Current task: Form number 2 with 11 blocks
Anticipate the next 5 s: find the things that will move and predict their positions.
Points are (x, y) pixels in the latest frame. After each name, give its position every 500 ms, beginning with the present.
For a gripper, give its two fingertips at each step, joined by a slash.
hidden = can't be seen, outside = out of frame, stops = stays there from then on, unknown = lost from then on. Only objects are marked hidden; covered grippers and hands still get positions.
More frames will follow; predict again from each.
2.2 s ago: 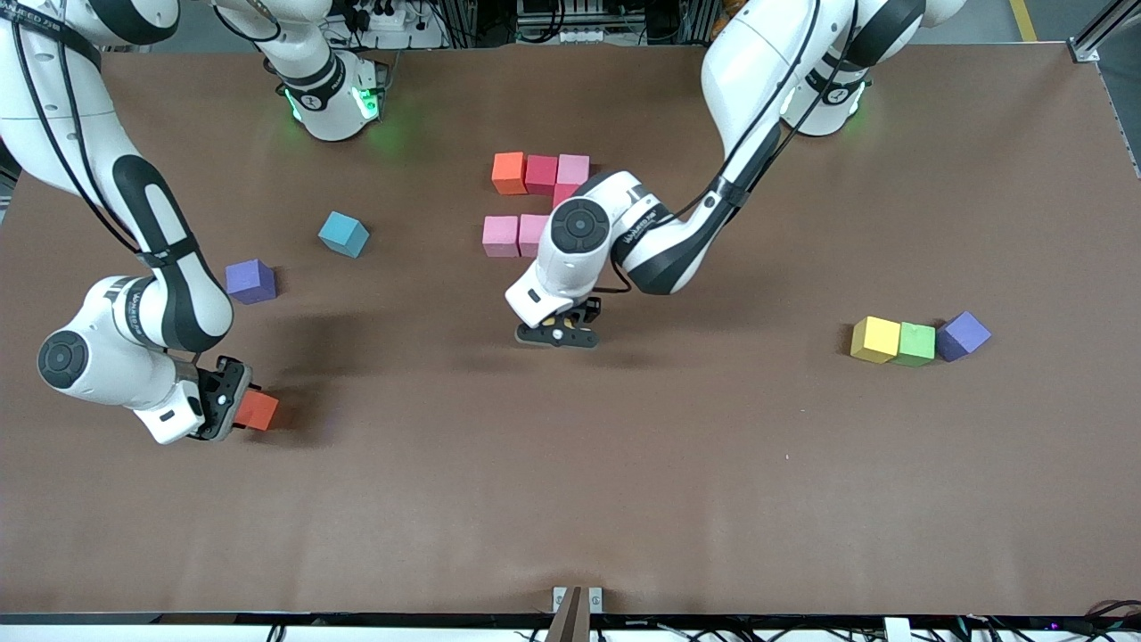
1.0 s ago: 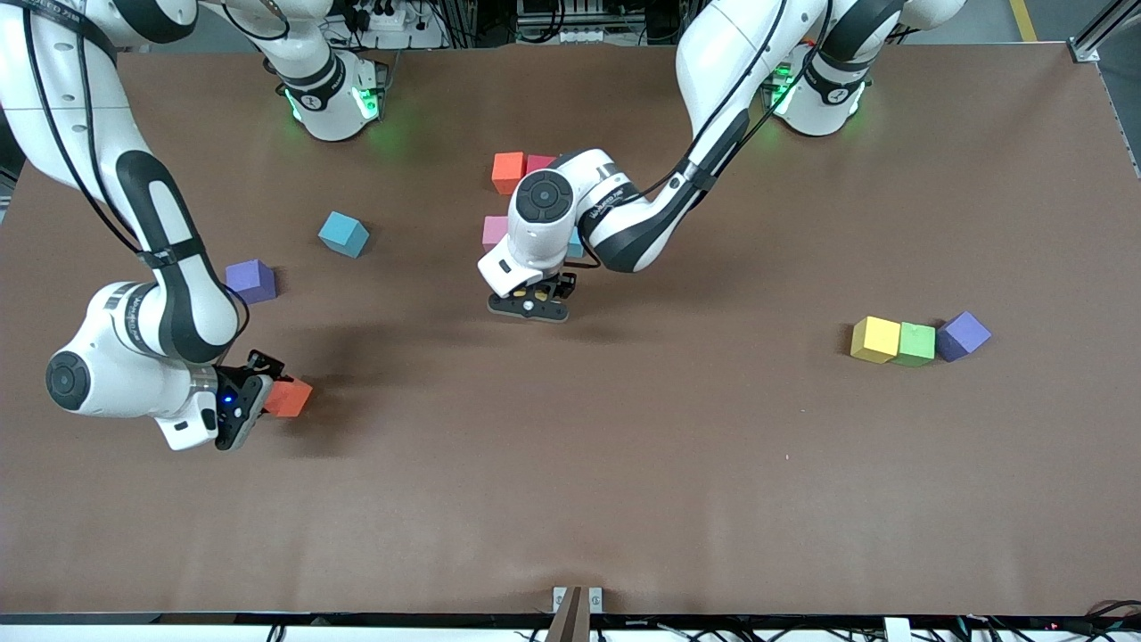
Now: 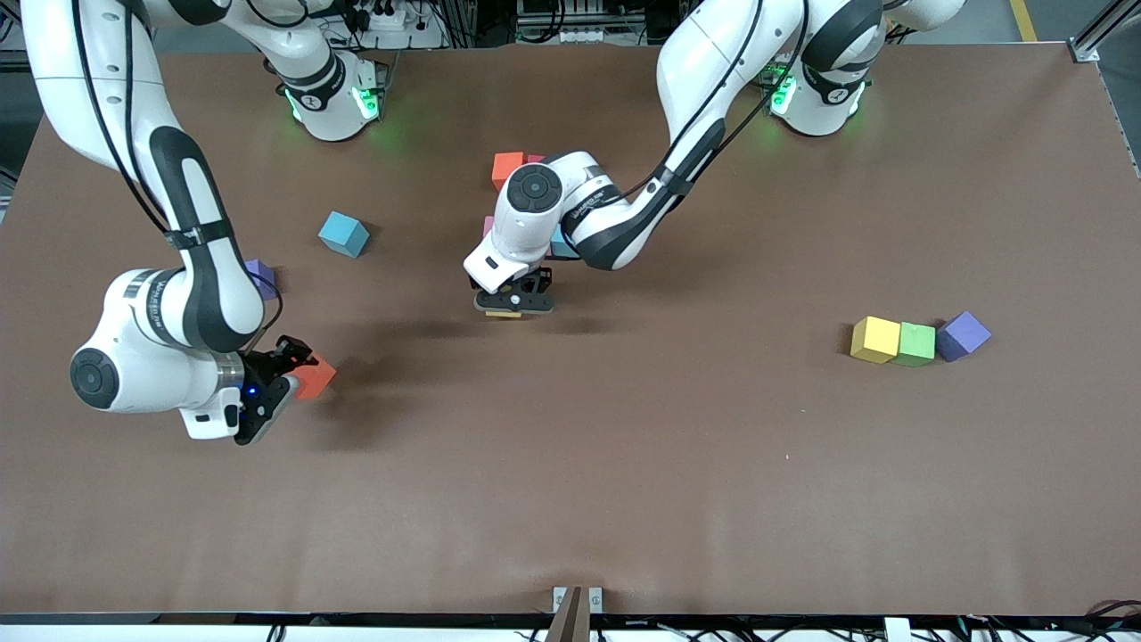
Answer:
orange cube: (312, 378) (317, 370) (319, 366) (324, 363) (328, 356) (328, 354) (328, 353) (328, 353) (328, 353) (344, 353) (372, 352)
yellow cube: (505, 298) hidden hidden hidden hidden hidden hidden hidden hidden hidden (501, 266)
robot's left gripper: (488, 293)/(518, 295) (484, 283)/(514, 283) (489, 274)/(518, 275) (486, 268)/(515, 269) (486, 268)/(515, 269) (485, 264)/(514, 266) (487, 265)/(516, 266) (484, 263)/(517, 264) (475, 260)/(520, 263) (468, 275)/(517, 277) (524, 291)/(578, 285)
robot's right gripper: (296, 385)/(314, 361) (305, 377)/(325, 355) (303, 374)/(323, 353) (307, 370)/(329, 351) (310, 365)/(335, 348) (309, 362)/(333, 345) (311, 360)/(335, 344) (310, 360)/(335, 344) (311, 360)/(335, 344) (322, 359)/(348, 345) (356, 356)/(385, 344)

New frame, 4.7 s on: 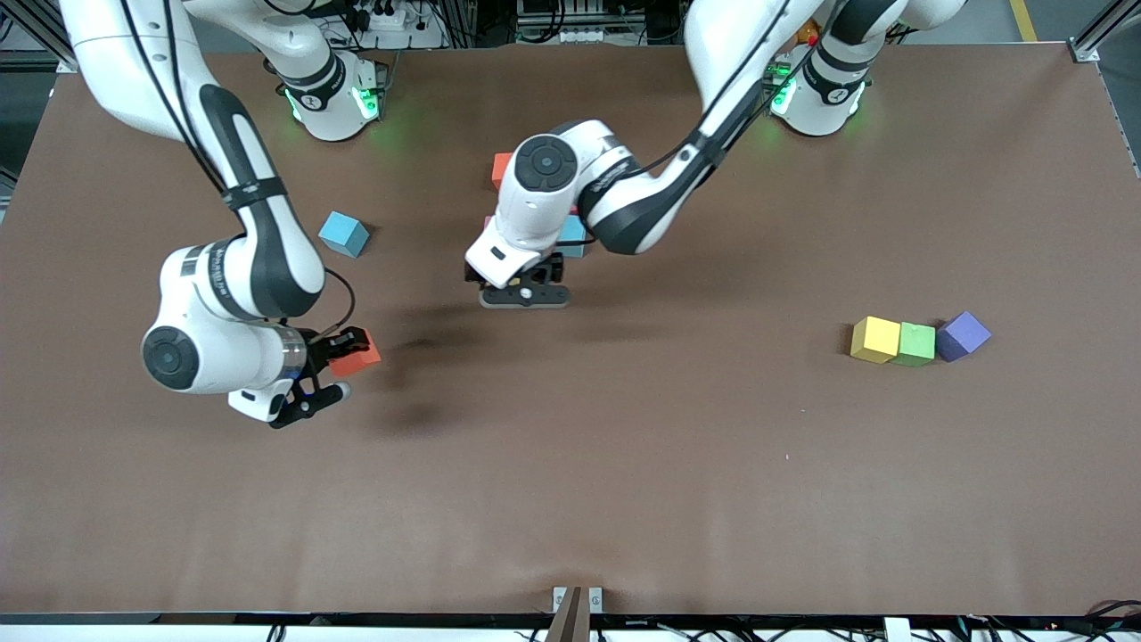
orange cube: (355, 353) (387, 351) (425, 346) (460, 337) (482, 325) (494, 315) (496, 309) (497, 303) stops
robot's left gripper: (483, 286)/(534, 285) (575, 302)/(631, 290) (671, 348)/(726, 329) (751, 375)/(803, 352) (795, 381)/(849, 359) (821, 385)/(875, 364) (819, 383)/(873, 362) (822, 378)/(876, 357) (828, 366)/(883, 347) (845, 363)/(901, 346) (853, 361)/(909, 344)
robot's right gripper: (338, 358)/(365, 345) (371, 353)/(401, 343) (413, 349)/(443, 343) (439, 340)/(469, 336) (467, 325)/(496, 322) (478, 315)/(506, 313) (480, 307)/(508, 306) (483, 302)/(511, 301) stops

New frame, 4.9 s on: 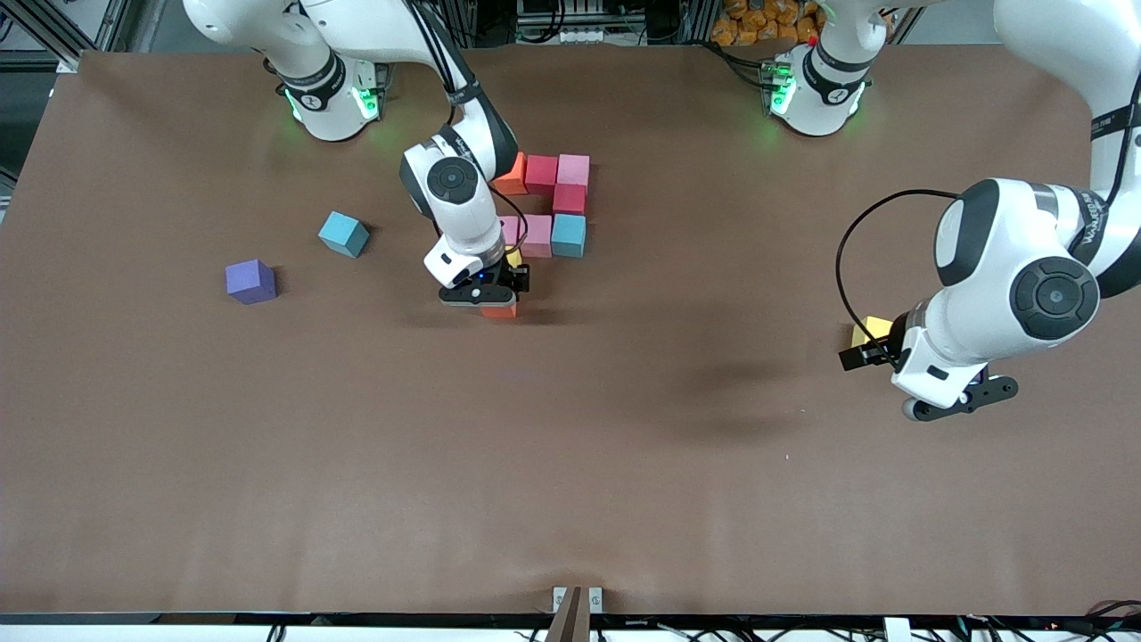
robot's left gripper: (851, 361)/(907, 344) (853, 358)/(909, 341) (855, 358)/(911, 341) (861, 356)/(917, 340) (860, 346)/(913, 328) (854, 346)/(903, 321) (854, 346)/(903, 321) (857, 347)/(906, 322) (865, 350)/(914, 324) (873, 353)/(923, 327) (888, 359)/(932, 324)
robot's right gripper: (483, 297)/(515, 297) (476, 294)/(520, 295) (477, 289)/(522, 290) (453, 294)/(502, 295) (377, 322)/(428, 317) (308, 336)/(360, 324) (239, 328)/(292, 314) (211, 331)/(268, 315) stops

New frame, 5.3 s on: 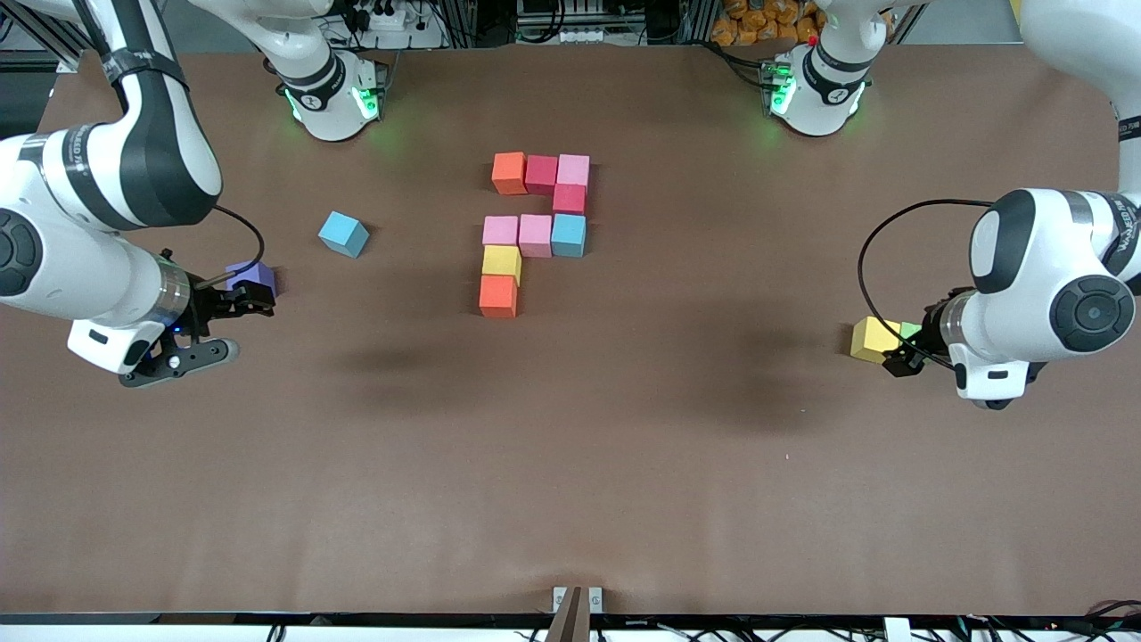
yellow cube: (875, 339) (875, 339) (875, 339) (875, 339) (875, 339) (875, 339) (875, 339) (875, 339) (875, 339) (867, 341) (849, 345)
robot's left gripper: (890, 356)/(927, 315) (891, 351)/(912, 300) (903, 350)/(913, 299) (887, 344)/(893, 295) (889, 345)/(892, 298) (886, 355)/(890, 310) (886, 355)/(890, 310) (879, 356)/(883, 312) (870, 359)/(876, 317) (863, 357)/(868, 329) (831, 361)/(842, 334)
robot's right gripper: (209, 329)/(268, 311) (210, 329)/(268, 310) (209, 327)/(268, 309) (174, 299)/(239, 284) (155, 276)/(221, 262) stops

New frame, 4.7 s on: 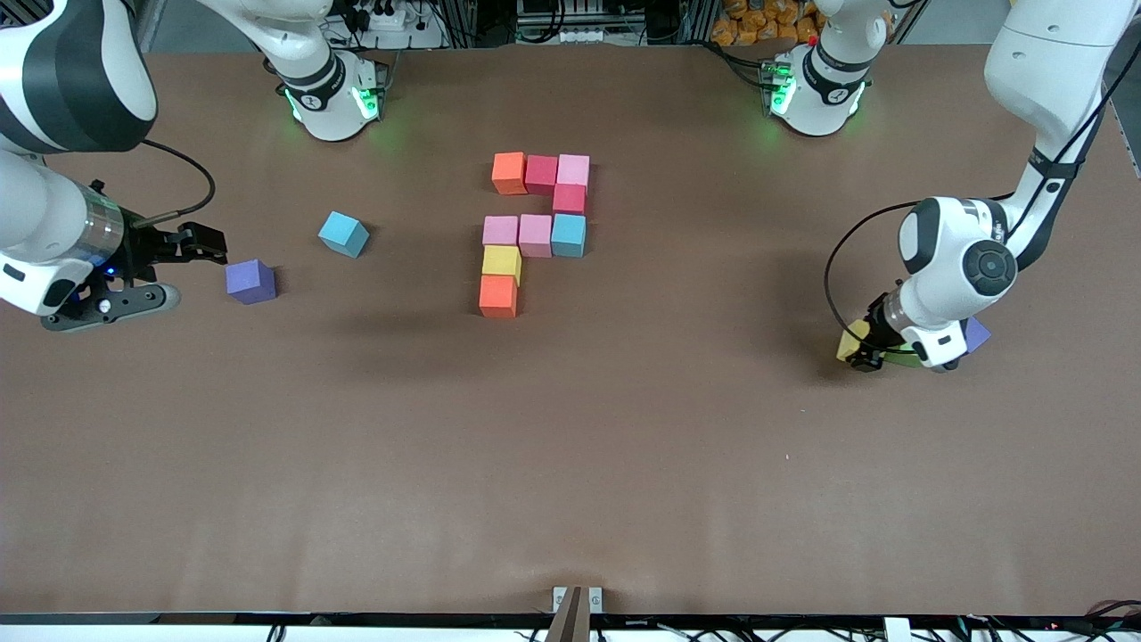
yellow cube: (861, 342) (838, 347) (782, 350) (739, 350) (709, 344) (681, 341) (647, 341) (613, 340) (592, 335) (566, 322) (553, 316)
robot's left gripper: (851, 361)/(858, 334) (826, 365)/(839, 337) (769, 361)/(788, 336) (719, 350)/(750, 338) (691, 339)/(725, 343) (667, 334)/(695, 355) (643, 331)/(660, 358) (610, 326)/(618, 355) (590, 320)/(595, 348) (566, 307)/(570, 335) (556, 304)/(558, 332)
robot's right gripper: (157, 274)/(222, 258) (157, 273)/(222, 257) (157, 273)/(222, 257) (156, 273)/(221, 257) (167, 285)/(228, 268) (171, 304)/(224, 284) (176, 305)/(224, 285) (202, 298)/(246, 280) (215, 299)/(256, 283) (223, 293)/(263, 279) (226, 286)/(266, 273)

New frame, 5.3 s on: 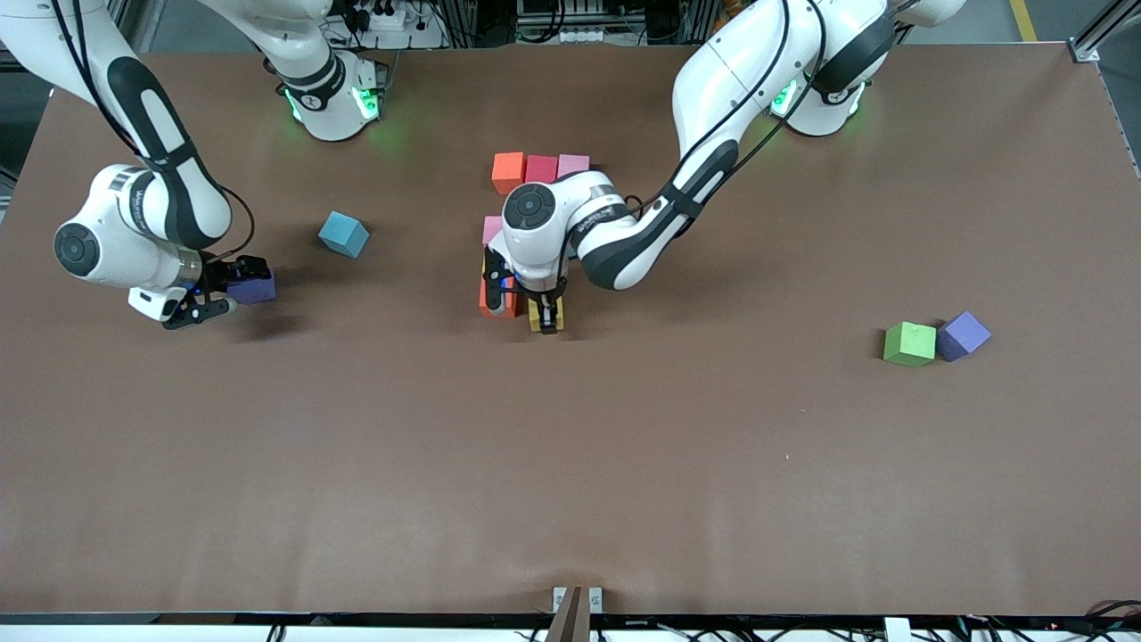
purple cube: (251, 285) (251, 285) (252, 289) (261, 303) (278, 316) (311, 323) (364, 321) (373, 321) (401, 318) (441, 313) (500, 312)
robot's left gripper: (548, 299)/(550, 326) (543, 295)/(545, 323) (536, 292)/(538, 319) (534, 291)/(535, 318) (532, 291)/(534, 317) (532, 281)/(533, 322) (529, 283)/(531, 324) (528, 277)/(529, 318) (542, 255)/(547, 298) (638, 266)/(664, 313) (784, 312)/(838, 352)
robot's right gripper: (227, 286)/(266, 273) (236, 285)/(262, 276) (237, 288)/(261, 279) (241, 304)/(266, 294) (262, 318)/(288, 307) (297, 322)/(322, 312) (349, 322)/(374, 307) (354, 324)/(379, 308) (371, 322)/(396, 304) (422, 316)/(443, 292) (479, 323)/(494, 296)

